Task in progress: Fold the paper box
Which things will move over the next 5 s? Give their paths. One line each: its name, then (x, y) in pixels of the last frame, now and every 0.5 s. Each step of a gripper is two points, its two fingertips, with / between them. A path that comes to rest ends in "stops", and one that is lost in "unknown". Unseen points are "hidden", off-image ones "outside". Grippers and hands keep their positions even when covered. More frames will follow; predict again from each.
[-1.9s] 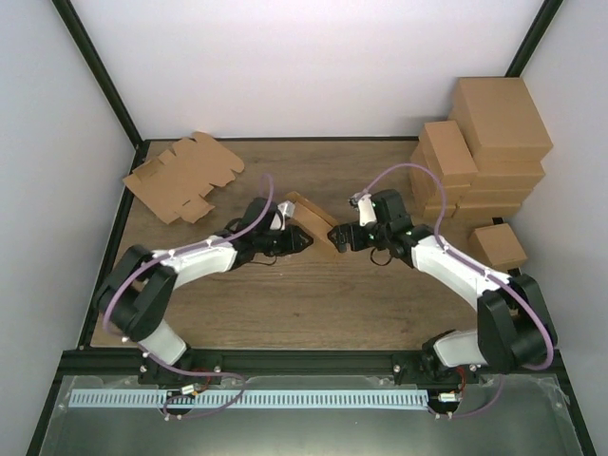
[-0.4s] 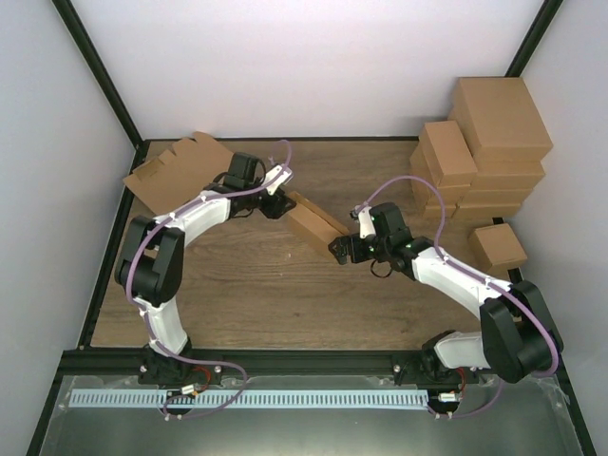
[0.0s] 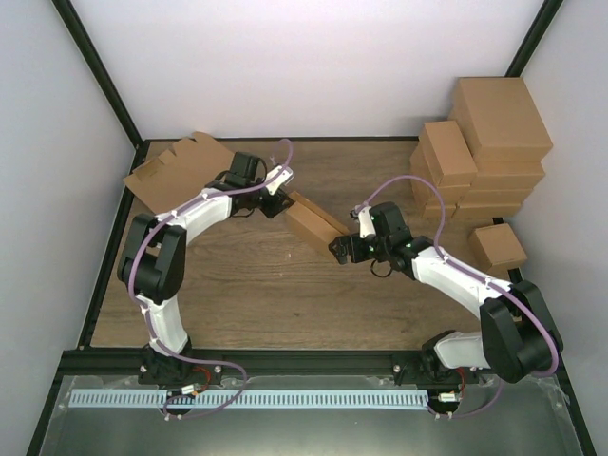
small brown cardboard box: (316, 226) (325, 229) (327, 230) (325, 230) (328, 231) (331, 235) (336, 240) (340, 242) stops
robot's left gripper: (287, 198)/(291, 202) (301, 207)/(301, 208) (299, 208)/(299, 208) (300, 210)/(300, 210) (302, 211)/(302, 211) (303, 215)/(304, 215) (309, 219)/(309, 219) (310, 221)/(310, 221) (312, 222)/(313, 223) stops
robot's right gripper: (328, 247)/(357, 241) (330, 241)/(357, 237) (331, 239)/(357, 236) (332, 241)/(358, 238) (337, 240)/(363, 236) (341, 236)/(370, 233) (359, 234)/(385, 236) (371, 245)/(383, 247) (369, 248)/(375, 250) stops

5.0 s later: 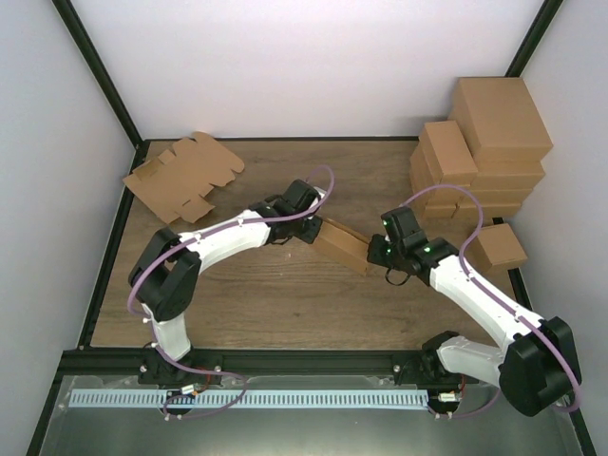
small brown cardboard box: (340, 246) (340, 246) (338, 246) (336, 247) (334, 247) (334, 249) (331, 249) (328, 245) stops
robot's left gripper: (312, 225)/(313, 225) (312, 225)/(312, 226) (308, 228)/(309, 228) (308, 228)/(308, 229) (307, 230)/(307, 231) (304, 232)/(309, 234) (291, 233)/(315, 242) (276, 223)/(310, 235) (273, 209)/(294, 213) (302, 204)/(302, 204) (305, 212)/(306, 212)
robot's right gripper: (371, 251)/(373, 252) (371, 251)/(372, 251) (369, 252)/(369, 253) (368, 253)/(369, 253) (367, 255)/(368, 255) (365, 256)/(372, 257) (348, 262)/(381, 264) (334, 253)/(372, 253) (341, 227)/(368, 230) (345, 224)/(346, 224) (342, 234)/(342, 234)

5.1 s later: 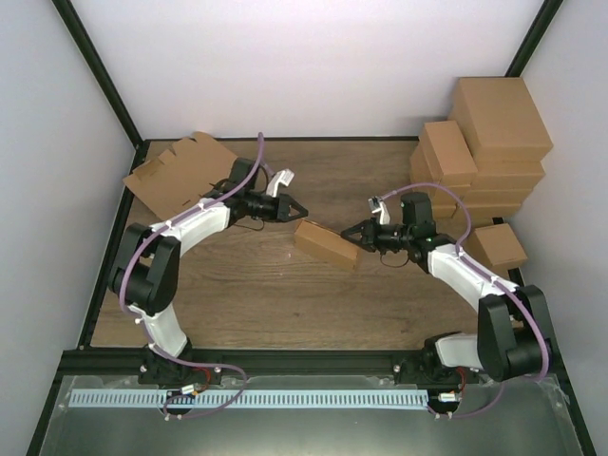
small brown cardboard box: (327, 244) (327, 244) (327, 244) (327, 244) (327, 244) (327, 244) (327, 244) (327, 248) (327, 267) (327, 272) (328, 273)
robot's left gripper: (305, 213)/(306, 213) (304, 218)/(305, 218) (303, 227)/(303, 227) (303, 228)/(304, 228) (304, 214)/(304, 214) (304, 224)/(304, 224) (306, 230)/(306, 230) (304, 231)/(305, 231) (273, 246)/(294, 244) (283, 273)/(294, 270) (289, 277)/(297, 275)
robot's right gripper: (342, 234)/(343, 235) (346, 238)/(346, 238) (345, 249)/(345, 249) (344, 252)/(345, 252) (345, 239)/(345, 239) (345, 246)/(345, 246) (346, 247)/(346, 247) (348, 249)/(348, 249) (347, 283)/(352, 285) (349, 256)/(367, 260) (347, 265)/(366, 270)

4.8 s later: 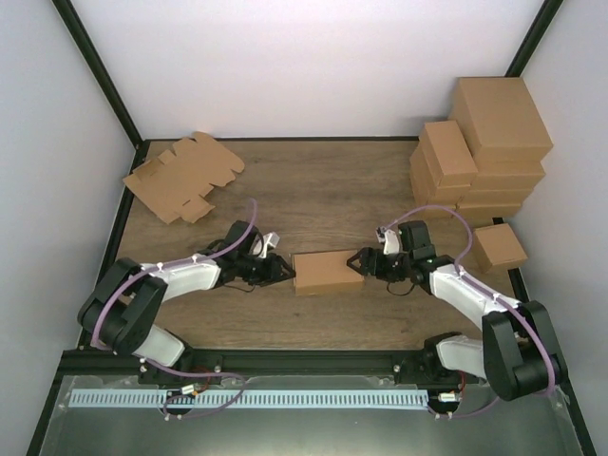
small brown cardboard box: (328, 273) (328, 274) (328, 274) (327, 272) (327, 268) (360, 194) (420, 138) (450, 135) (455, 137) (454, 133) (452, 143)
robot's left gripper: (288, 276)/(295, 274) (295, 275)/(296, 274) (294, 275)/(294, 275) (292, 277)/(292, 277) (285, 274)/(297, 271) (255, 208)/(281, 210) (254, 226)/(280, 228) (257, 230)/(282, 233) (259, 230)/(284, 233) stops
robot's right gripper: (348, 262)/(366, 268) (349, 261)/(368, 268) (349, 271)/(360, 281) (349, 271)/(358, 282) (351, 267)/(357, 274) (370, 191)/(377, 201) (431, 136)/(434, 152) (460, 141)/(457, 159) (460, 139)/(456, 156) (459, 135)/(456, 153) (464, 136)/(458, 170)

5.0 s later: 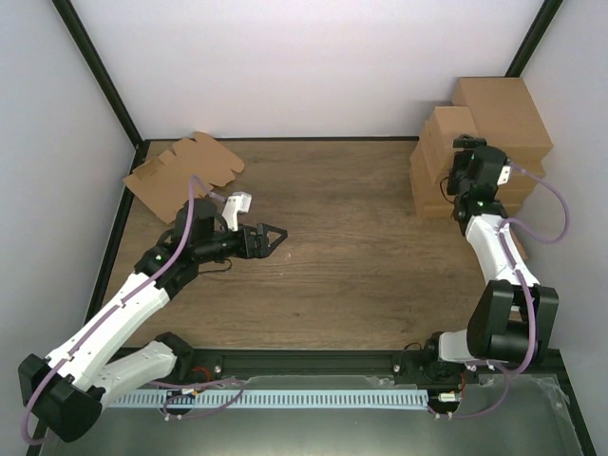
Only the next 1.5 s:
robot's left gripper: (263, 232)/(287, 234) (265, 235)/(289, 236) (259, 233)/(283, 240) (245, 234)/(274, 241)
robot's right gripper: (465, 135)/(459, 170) (466, 152)/(462, 190) (423, 170)/(446, 189) (401, 227)/(426, 236)

